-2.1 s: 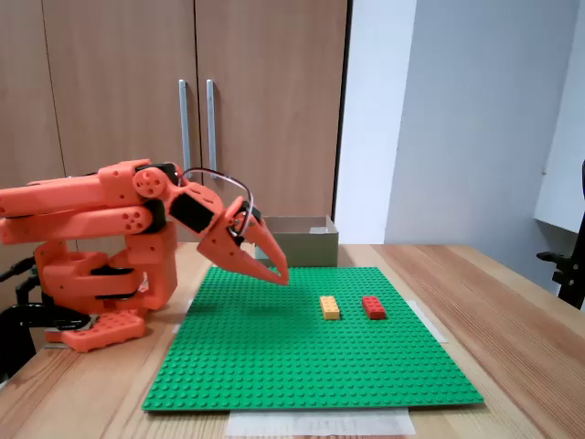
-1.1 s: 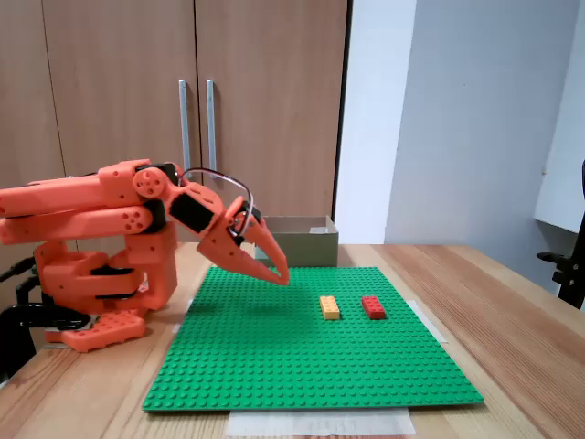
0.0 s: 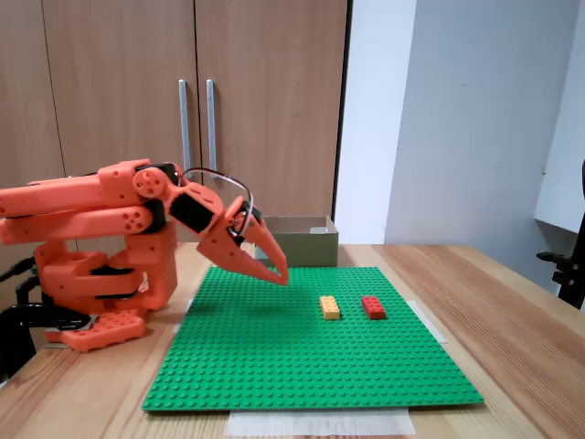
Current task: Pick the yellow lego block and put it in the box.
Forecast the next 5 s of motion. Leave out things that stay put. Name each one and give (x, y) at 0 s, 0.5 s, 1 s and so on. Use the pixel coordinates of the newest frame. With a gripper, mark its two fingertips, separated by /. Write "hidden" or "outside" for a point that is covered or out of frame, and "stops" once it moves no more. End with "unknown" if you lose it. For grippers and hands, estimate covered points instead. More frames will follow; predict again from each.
gripper: (281, 297)/(281, 297) (281, 297)/(281, 297) (281, 297)/(281, 297) (281, 297)/(281, 296) (274, 297)/(274, 297) (291, 274)/(300, 272) (308, 275)/(344, 270) (311, 298)/(349, 299) (316, 310)/(357, 311) (316, 313)/(354, 315) (307, 314)/(345, 316)

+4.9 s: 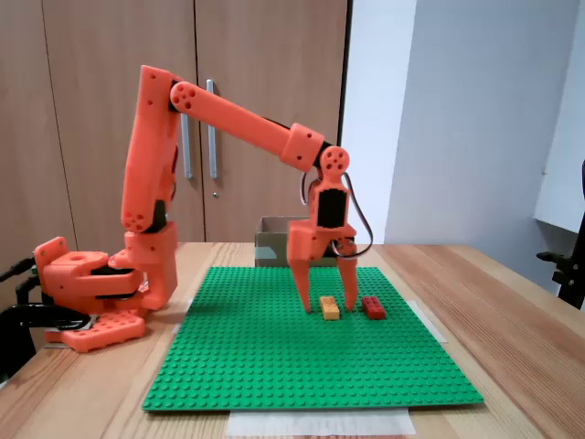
yellow lego block: (329, 307) (329, 307) (329, 308) (328, 309) (328, 308) (330, 287) (333, 242) (326, 194) (310, 149) (308, 152) (300, 187)
gripper: (309, 314)/(348, 317) (315, 315)/(348, 316) (315, 318)/(341, 318) (318, 320)/(339, 317) (324, 321)/(338, 317) (329, 304)/(341, 300) (330, 252)/(340, 246) (333, 197)/(341, 189) (311, 153)/(316, 146) (306, 155)/(311, 149) (299, 187)/(305, 183)

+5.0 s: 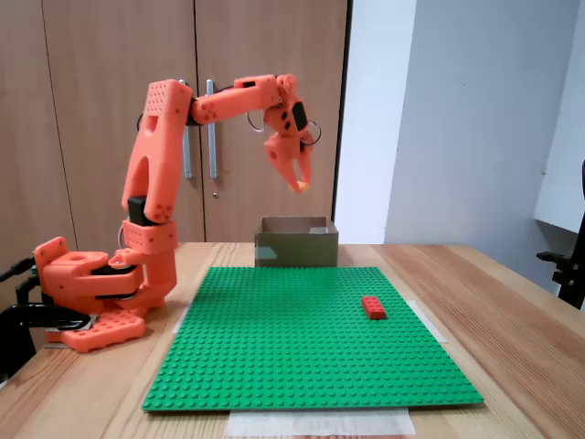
yellow lego block: (300, 187) (295, 208) (298, 226) hidden hidden hidden hidden hidden hidden hidden hidden
gripper: (299, 187)/(305, 183) (293, 212)/(299, 209) (297, 233)/(304, 231) (291, 250)/(297, 248) (293, 250)/(299, 247) (299, 241)/(309, 237) (309, 216)/(315, 211) (337, 172)/(337, 172) (378, 139)/(378, 139) (369, 130)/(369, 130) (337, 176)/(337, 176)

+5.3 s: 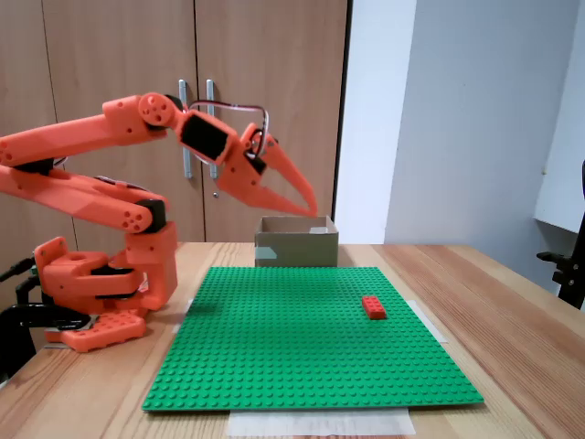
gripper: (319, 213)/(319, 213) (288, 271)/(288, 271) (271, 300)/(271, 300) (266, 306)/(266, 306) stops

